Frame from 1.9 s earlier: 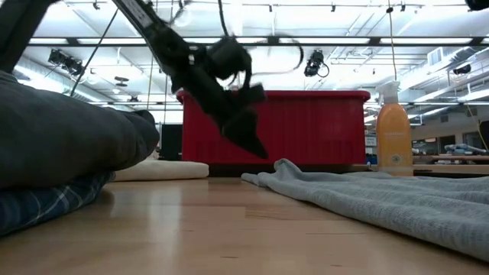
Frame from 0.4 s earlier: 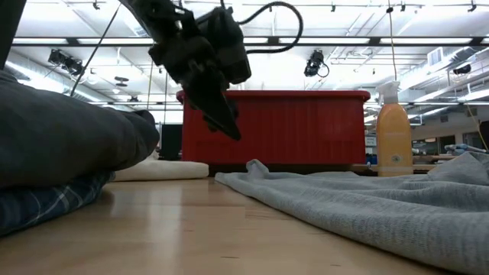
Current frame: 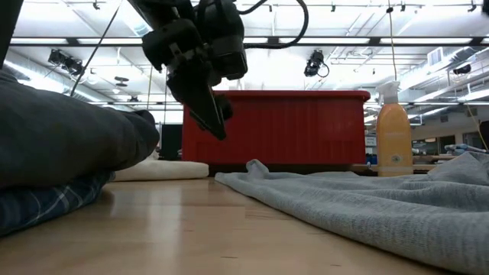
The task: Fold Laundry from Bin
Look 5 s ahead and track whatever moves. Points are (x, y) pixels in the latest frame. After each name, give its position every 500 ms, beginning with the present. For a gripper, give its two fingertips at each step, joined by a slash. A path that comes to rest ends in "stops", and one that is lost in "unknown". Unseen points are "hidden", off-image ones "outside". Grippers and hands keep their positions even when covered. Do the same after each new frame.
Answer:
grey garment: (390, 205) (390, 205) (390, 205) (390, 205) (401, 190) (414, 174) (403, 198) stops
robot's left gripper: (223, 136)/(217, 126) (211, 143)/(205, 133) (216, 146)/(213, 137) (215, 147)/(211, 139) (213, 145)/(211, 136) (229, 105)/(228, 93) (241, 91)/(240, 77) (266, 98)/(269, 85) (328, 111)/(336, 103) (346, 129)/(355, 124) (348, 160)/(364, 158)

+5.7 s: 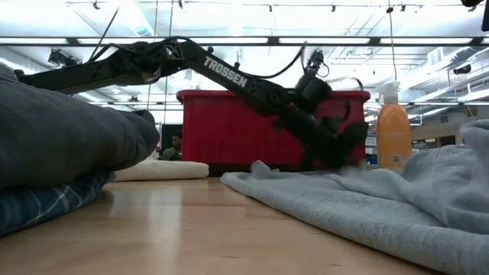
grey garment: (405, 198) (420, 189) (423, 188) (424, 189) (423, 189) (423, 189) (423, 189) (423, 189) (423, 189) (423, 189) (424, 183)
robot's left gripper: (362, 162)/(363, 162) (362, 106)/(362, 105) (350, 134)/(351, 133) (329, 151)/(330, 151) (313, 163)/(314, 163) (305, 148)/(315, 147) (300, 114)/(312, 111) (356, 105)/(367, 97) (414, 67)/(433, 50) (477, 108)/outside (472, 155)/outside

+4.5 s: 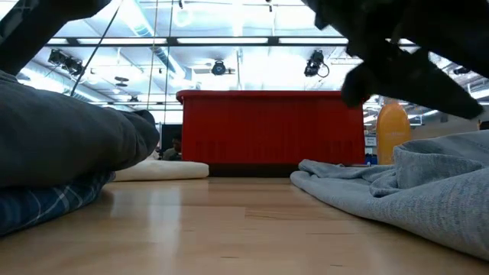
grey garment: (423, 189) (424, 183) (426, 177) (423, 170) (414, 181) (413, 186) (413, 190) (416, 180) (426, 156) (426, 155) (404, 165)
robot's left gripper: (477, 108)/outside (472, 155)/outside (444, 117)/(445, 117) (427, 62)/(427, 62) outside (409, 61)/(443, 40) (358, 110)/(402, 78) (370, 166)/(394, 151) outside (470, 13)/outside outside
robot's right gripper: outside outside (487, 73)/outside outside outside outside outside (485, 41)/(483, 65) outside outside outside

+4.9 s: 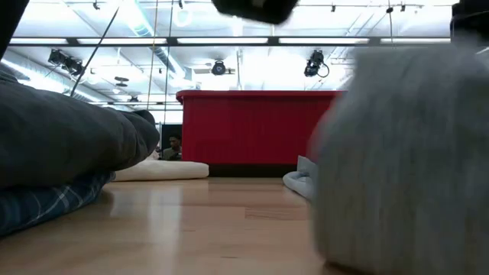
grey garment: (405, 164) (402, 169) (400, 171) (400, 171) (400, 171) (400, 171) (396, 180) (383, 200) (377, 200) (376, 196) (376, 196)
robot's left gripper: outside (329, 73)/(357, 53) (302, 111)/(312, 104) (309, 117)/(317, 112) (317, 153)/(323, 154) (313, 169)/(318, 172) (319, 154)/(320, 154) (314, 139)/(315, 139) (302, 143)/(303, 143) (302, 145)/(312, 143) (310, 130)/(325, 124)
robot's right gripper: outside outside outside (420, 102)/(423, 111) (400, 112)/(407, 121) (411, 108)/(418, 118) (409, 100)/(416, 112) (410, 89)/(416, 102) (406, 83)/(413, 96) (406, 81)/(412, 95) (447, 74)/(452, 85)

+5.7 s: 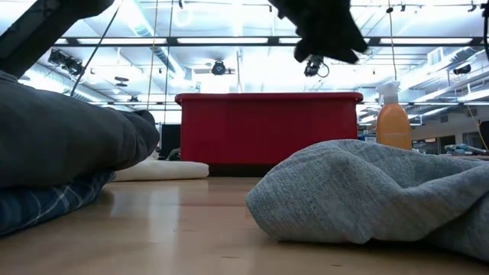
grey garment: (376, 196) (376, 196) (376, 196) (384, 203) (390, 207) (391, 206) (385, 208) stops
robot's left gripper: (357, 60)/(365, 49) (316, 151)/(324, 139) (361, 69)/(371, 38) (355, 97)/(367, 82) (341, 107)/(350, 95) (357, 132)/(367, 123) (344, 165)/(354, 159) (341, 155)/(349, 149) (355, 95)/(364, 91) (352, 93)/(360, 90) (350, 62)/(358, 48)
robot's right gripper: outside outside outside outside outside outside outside outside outside outside (473, 119)/(472, 124)

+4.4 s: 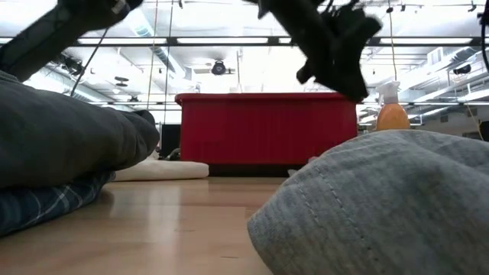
orange spray bottle: (393, 134) (393, 134) (393, 134) (393, 134) hidden hidden hidden hidden (407, 134) stops
robot's left gripper: (357, 97)/(366, 94) (342, 61)/(351, 50) (377, 103)/(387, 86) (404, 85)/(414, 64) (434, 194)/(457, 182) (446, 209)/(473, 198) (442, 214)/(470, 202) (434, 208)/(459, 196) (441, 197)/(466, 185) (383, 169)/(399, 161) (343, 161)/(351, 156)
robot's right gripper: outside outside (408, 124)/(410, 128) (355, 143)/(359, 145) (342, 167)/(347, 167) (339, 178)/(343, 176) (340, 145)/(343, 142) (366, 158)/(368, 157) (331, 149)/(334, 150) (328, 129)/(331, 131) (376, 104)/(378, 109)

